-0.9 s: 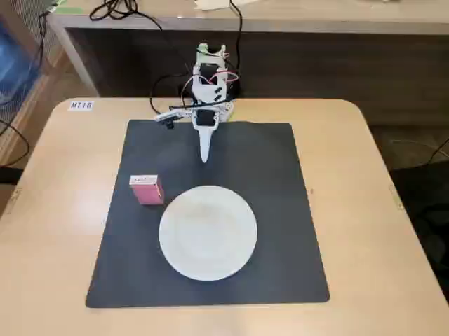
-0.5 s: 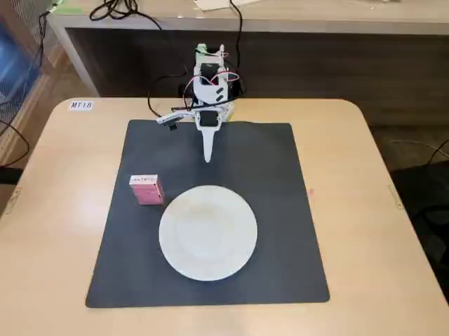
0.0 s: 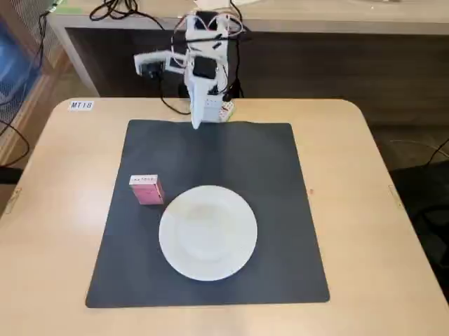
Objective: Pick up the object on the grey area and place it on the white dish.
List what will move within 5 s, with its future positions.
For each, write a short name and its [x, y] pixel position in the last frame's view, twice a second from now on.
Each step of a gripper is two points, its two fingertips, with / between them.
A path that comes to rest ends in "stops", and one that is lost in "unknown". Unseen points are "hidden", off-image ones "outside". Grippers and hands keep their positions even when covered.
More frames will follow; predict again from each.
small pink box: [147, 190] [147, 190] [147, 190] [147, 190] [147, 190] [148, 190] [149, 197] [222, 215] [238, 222] [231, 224] [224, 225]
white robot gripper: [196, 129]/[196, 126] [149, 133]/[152, 130] [140, 171]/[143, 166] [136, 190]/[151, 159] [140, 211]/[154, 177] [149, 199]/[153, 189] [153, 206]/[155, 195] [229, 220]/[224, 211] [243, 229]/[238, 219] [237, 230]/[231, 220] [231, 231]/[224, 221]

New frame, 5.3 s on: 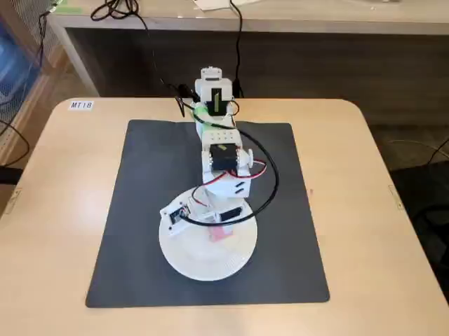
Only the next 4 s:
white robot gripper: [228, 232]/[220, 221] [235, 247]/[220, 222] [240, 254]/[219, 219] [239, 238]/[217, 201] [232, 204]/[215, 173] [210, 145]/[210, 141] [213, 160]/[213, 157] stops

